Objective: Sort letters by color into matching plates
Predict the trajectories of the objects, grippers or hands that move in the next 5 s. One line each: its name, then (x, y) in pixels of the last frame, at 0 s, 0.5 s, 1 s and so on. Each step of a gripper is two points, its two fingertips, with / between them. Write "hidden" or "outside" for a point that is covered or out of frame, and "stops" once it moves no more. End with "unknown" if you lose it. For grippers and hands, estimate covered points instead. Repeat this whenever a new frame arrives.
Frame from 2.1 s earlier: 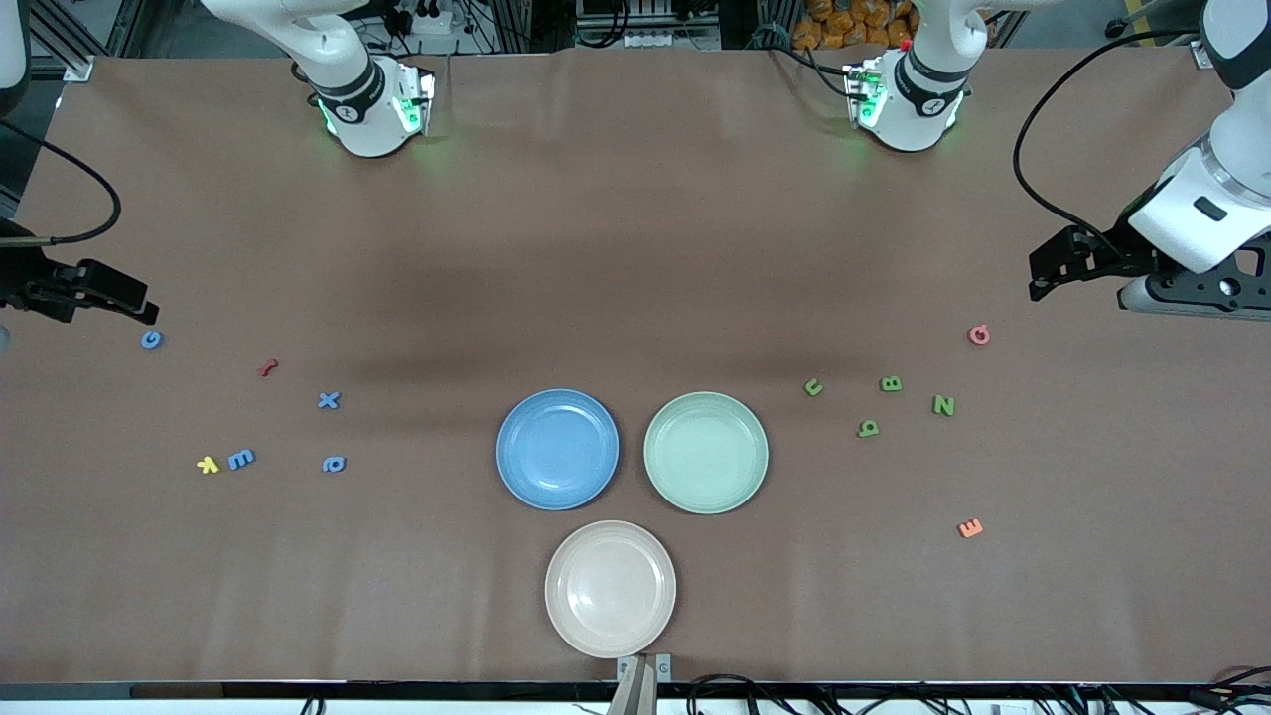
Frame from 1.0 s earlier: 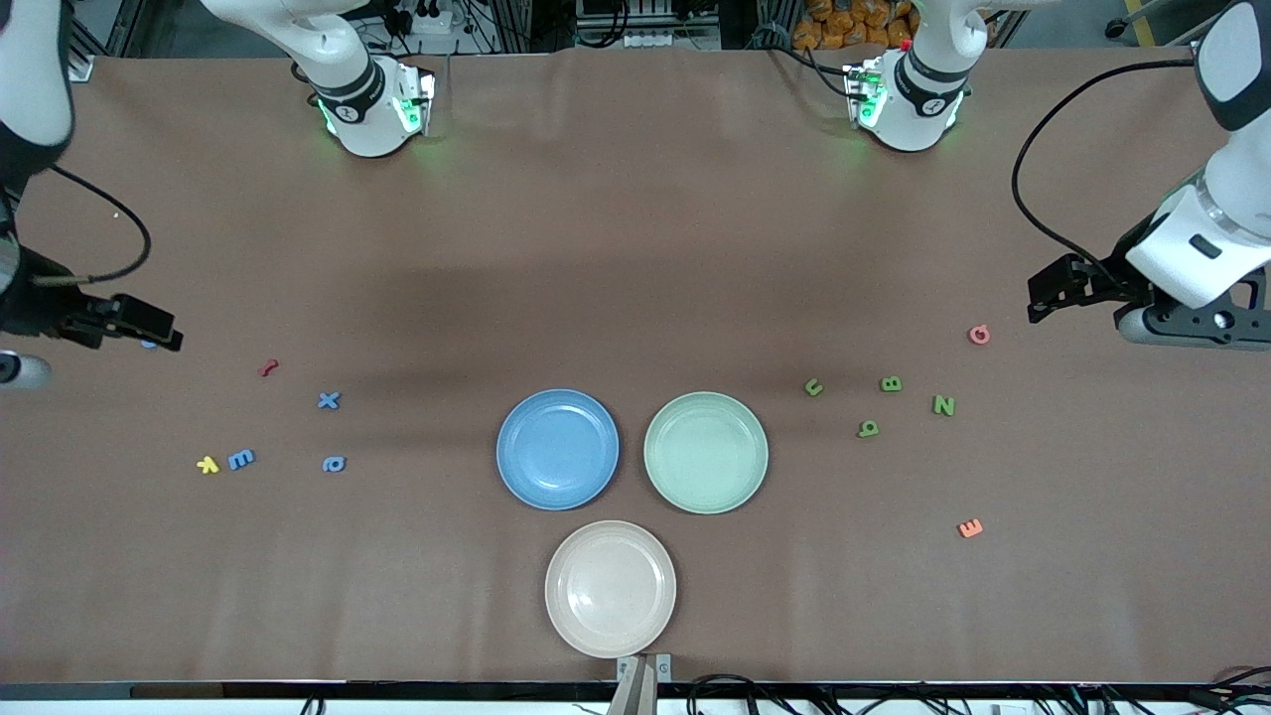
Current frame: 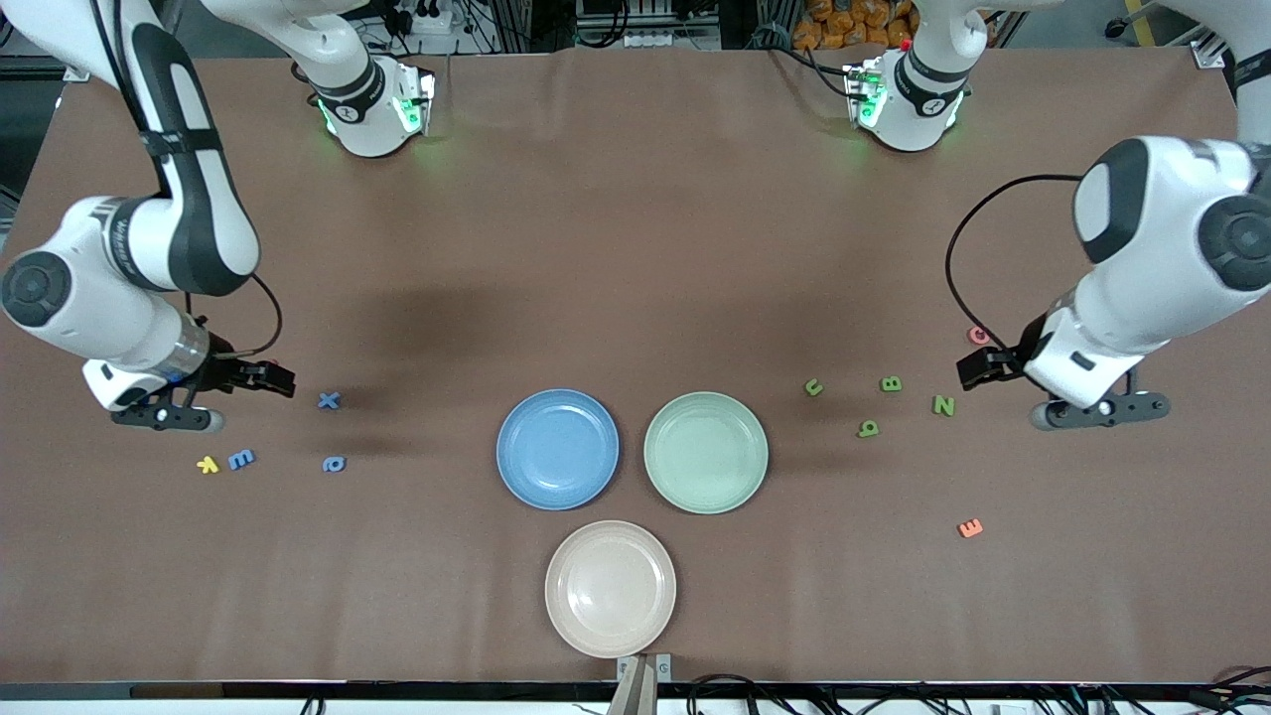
blue letter X: (328, 399) (328, 399) hidden (328, 401) (328, 402) (329, 402) (330, 403) (331, 408) (382, 414) (460, 412) (516, 419)
robot's left gripper: (970, 384)/(1036, 376) (922, 399)/(985, 386) (907, 425)/(954, 389) (905, 451)/(918, 395) (920, 468)/(904, 412) (883, 457)/(871, 404) stops
robot's right gripper: (233, 387)/(289, 391) (269, 406)/(321, 410) (291, 403)/(340, 408) (294, 396)/(342, 402) (307, 394)/(350, 399) (320, 397)/(345, 400) (323, 398)/(340, 400) (321, 403)/(339, 404) (368, 411)/(387, 411) (449, 405)/(469, 405) (510, 411)/(530, 411)

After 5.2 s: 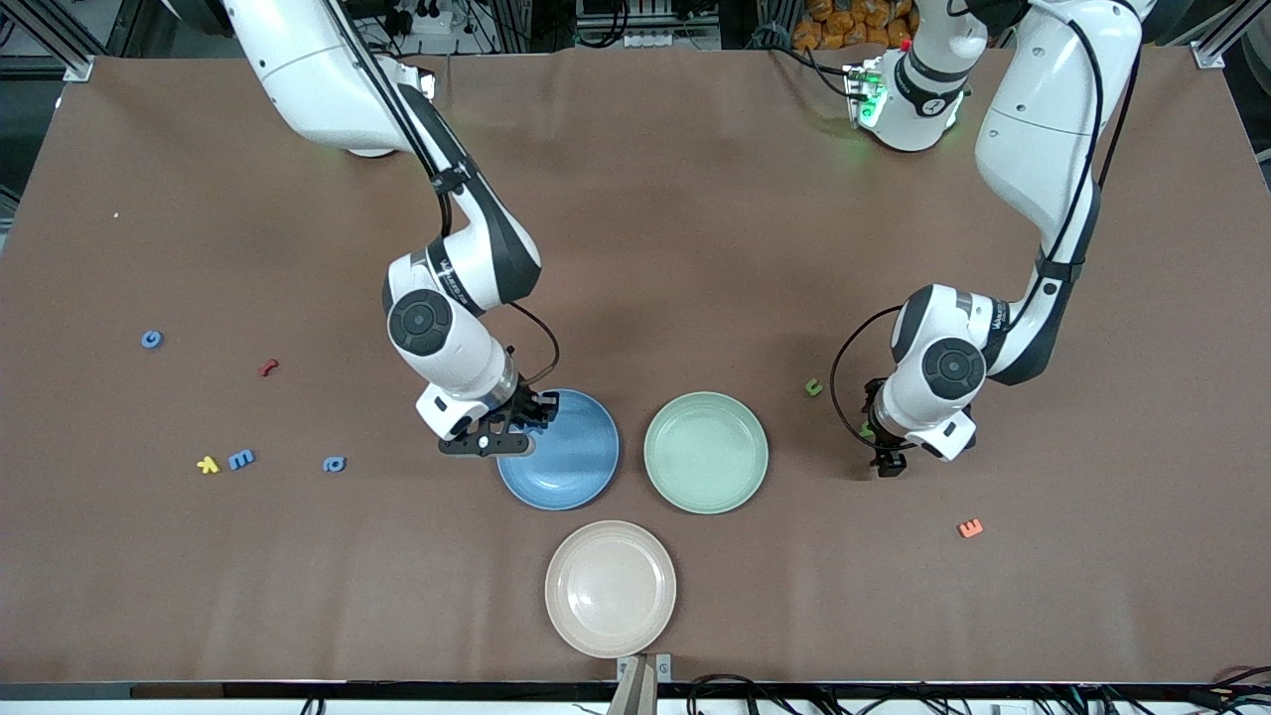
green letter P: (868, 433) (870, 443) (867, 450) (837, 458) (788, 451) (746, 445) stops
robot's left gripper: (880, 459)/(870, 410) (881, 451)/(876, 434) (881, 453)/(876, 437) (848, 464)/(844, 448) (778, 456)/(776, 440) (760, 456)/(757, 432) (772, 472)/(766, 419) (818, 467)/(803, 416) (846, 452)/(826, 402) (861, 443)/(834, 396) (841, 408)/(816, 363)
robot's right gripper: (523, 422)/(543, 421) (521, 433)/(552, 432) (474, 452)/(528, 447) (384, 465)/(440, 458) (324, 466)/(379, 458) (301, 467)/(355, 459) (300, 463)/(353, 456) (305, 463)/(357, 456) (315, 464)/(357, 458) (326, 463)/(353, 459) (329, 463)/(350, 460)

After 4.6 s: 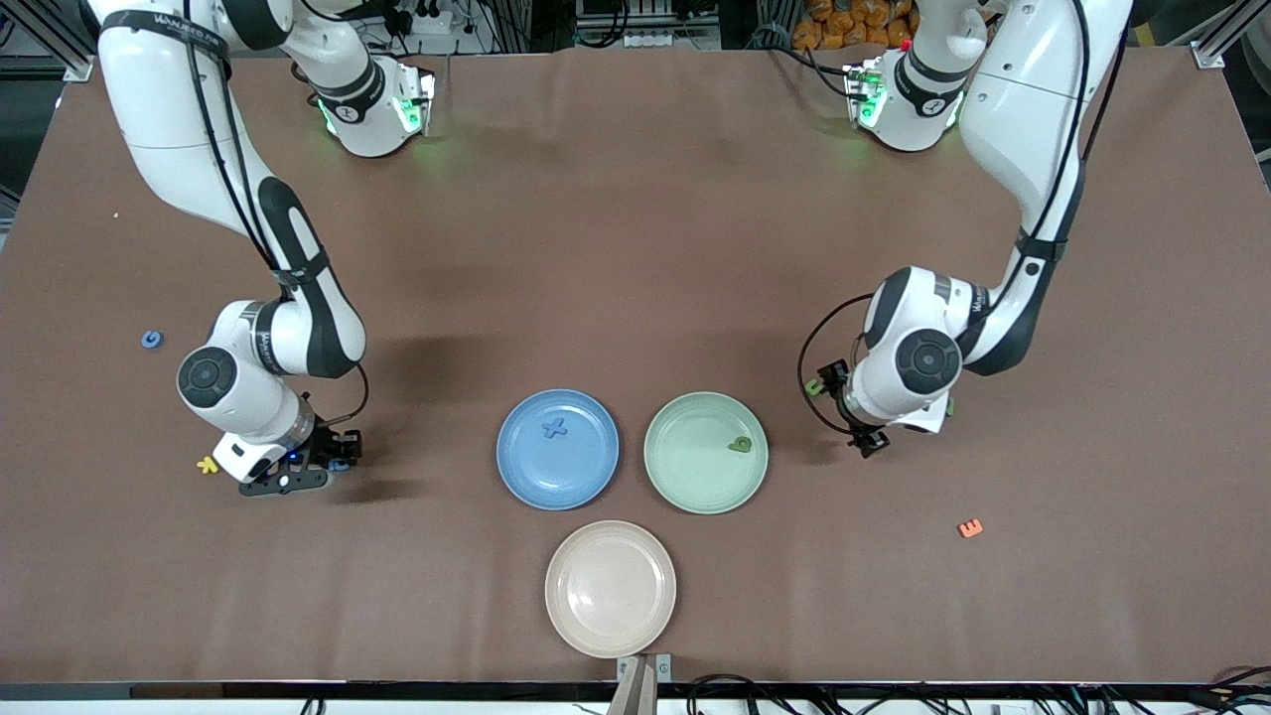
small blue looped letter: (340, 463) (343, 462) (391, 458) (439, 454) (509, 438) (542, 430) (588, 453) stops
robot's left gripper: (855, 438)/(829, 391) (841, 405)/(816, 360) (841, 404)/(811, 361) (837, 415)/(806, 374) (831, 417)/(801, 376) (832, 407)/(801, 367) (835, 407)/(803, 368) (843, 412)/(809, 373) (842, 413)/(808, 375) (839, 413)/(805, 375) (838, 409)/(816, 387)
robot's right gripper: (328, 463)/(352, 460) (329, 463)/(350, 461) (339, 463)/(360, 461) (416, 455)/(436, 455) (502, 434)/(522, 435) (531, 426)/(553, 428) (501, 433)/(552, 432) (423, 451)/(476, 445) (327, 467)/(381, 453) (255, 467)/(309, 448) (203, 457)/(259, 450)

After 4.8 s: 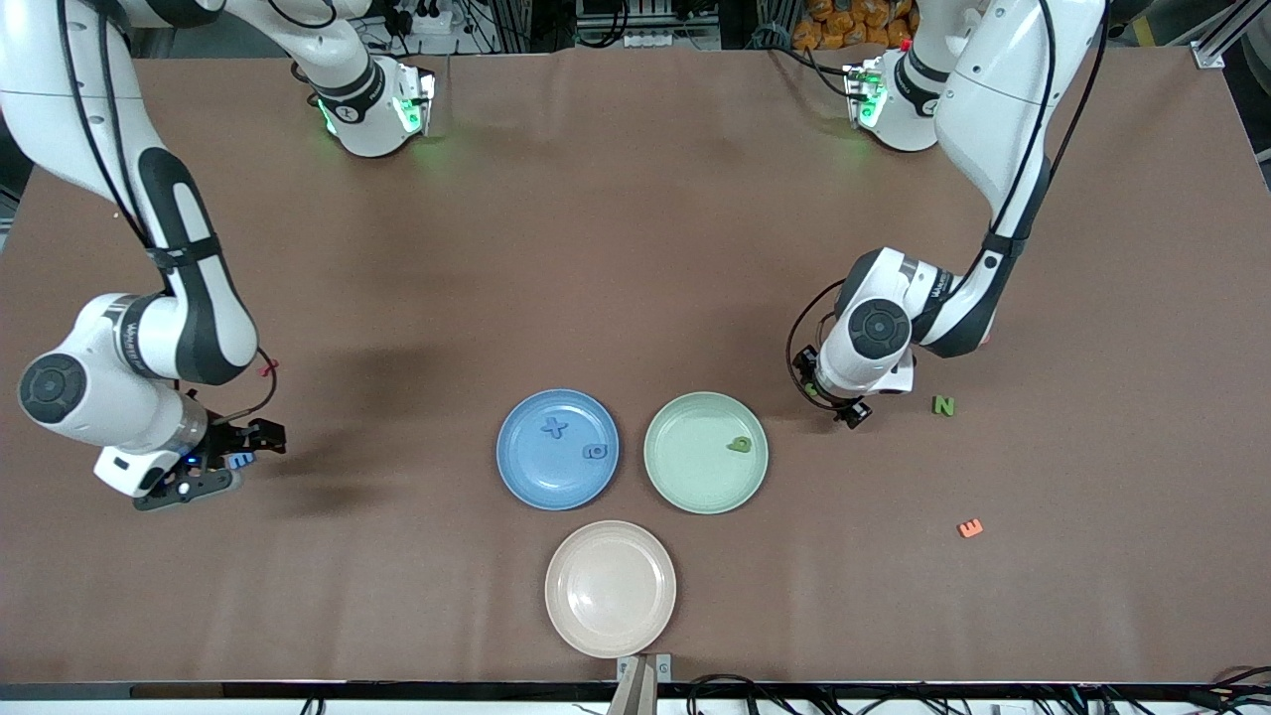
blue letter E: (240, 459) (240, 459) (240, 459) (240, 459) (241, 459) (242, 459) (242, 459) (246, 462) (250, 463) (264, 465) (288, 470)
green letter U: (812, 387) (811, 396) (810, 405) (808, 413) (774, 422) (739, 430) (705, 439) stops
robot's left gripper: (841, 413)/(808, 378) (833, 404)/(822, 393) (831, 405)/(820, 395) (817, 417)/(807, 406) (791, 444)/(781, 431) (736, 456)/(728, 442) (720, 460)/(707, 421) (738, 463)/(741, 413) (785, 473)/(804, 424) (818, 480)/(842, 431) (862, 480)/(900, 438)
robot's right gripper: (224, 464)/(280, 448) (204, 447)/(255, 459) (203, 435)/(234, 470) (207, 439)/(225, 482) (217, 437)/(232, 479) (234, 440)/(247, 475) (241, 453)/(248, 473) (242, 456)/(248, 471) (245, 458)/(253, 472) (249, 461)/(261, 471) (276, 465)/(291, 471)

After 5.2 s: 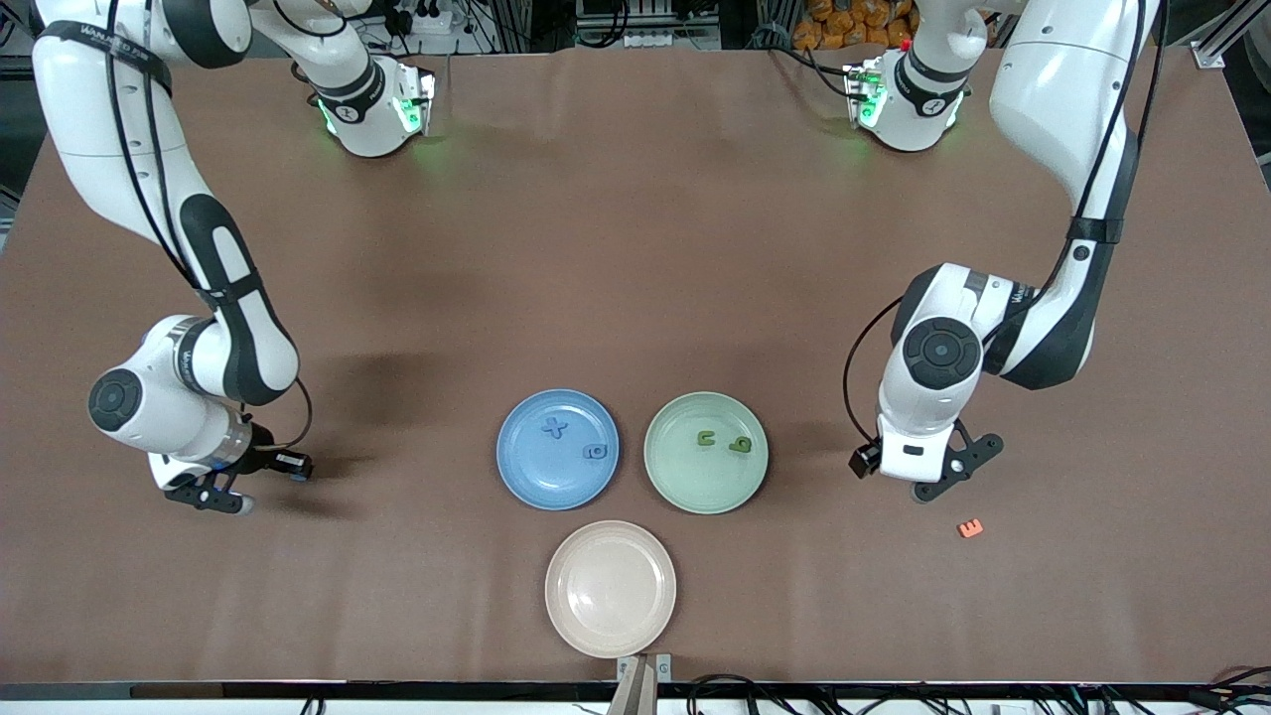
blue letter E: (300, 473) (331, 479) (412, 484) (530, 443) (566, 456) (590, 465) stops
robot's left gripper: (873, 467)/(919, 433) (837, 429)/(888, 405) (826, 393)/(879, 375) (845, 382)/(899, 373) (869, 388)/(922, 380) (858, 383)/(909, 378) (863, 382)/(914, 378) (871, 383)/(922, 379) (870, 384)/(921, 380) (868, 383)/(918, 379) (884, 388)/(913, 385)
robot's right gripper: (294, 468)/(307, 471) (322, 475)/(336, 476) (407, 483)/(422, 483) (520, 443)/(536, 442) (535, 430)/(564, 428) (469, 451)/(522, 441) (336, 477)/(392, 461) (208, 450)/(264, 430) (141, 405)/(198, 394) (104, 366)/(160, 362) (99, 347)/(153, 344)

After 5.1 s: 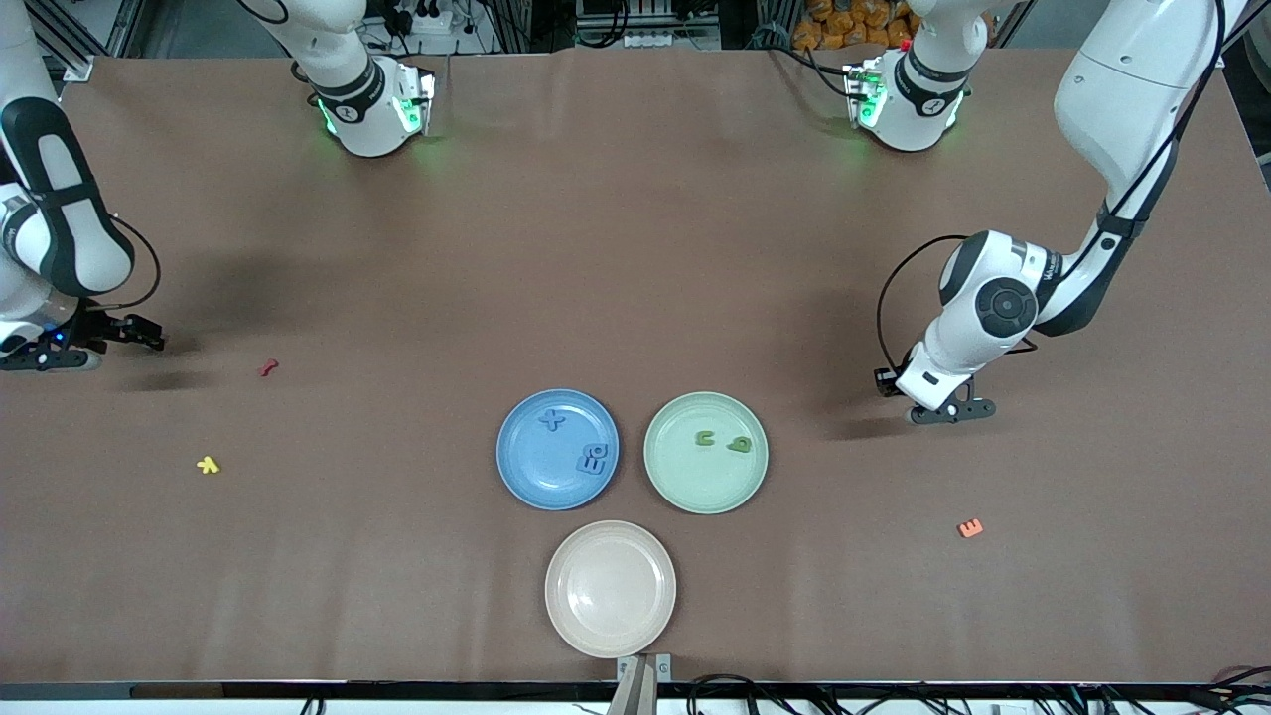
round blue letter G: (151, 340) (151, 340) (152, 340) (154, 341) (155, 342) (162, 350) (186, 372) (238, 404) (330, 425) (442, 422) (524, 419)
robot's left gripper: (891, 389)/(911, 386) (891, 389)/(910, 386) (881, 405)/(900, 400) (852, 416)/(869, 409) (792, 422)/(808, 413) (752, 431)/(766, 419) (731, 441)/(744, 428) (726, 457)/(747, 431) (739, 465)/(773, 429) (776, 466)/(815, 433) (782, 439)/(824, 410)
robot's right gripper: (106, 348)/(159, 345) (126, 345)/(175, 343) (131, 340)/(179, 338) (135, 338)/(179, 337) (149, 344)/(169, 343) (155, 347)/(172, 346) (162, 377)/(180, 373) (229, 406)/(247, 405) (319, 424)/(337, 426) (432, 418)/(451, 422) (526, 420)/(545, 423)

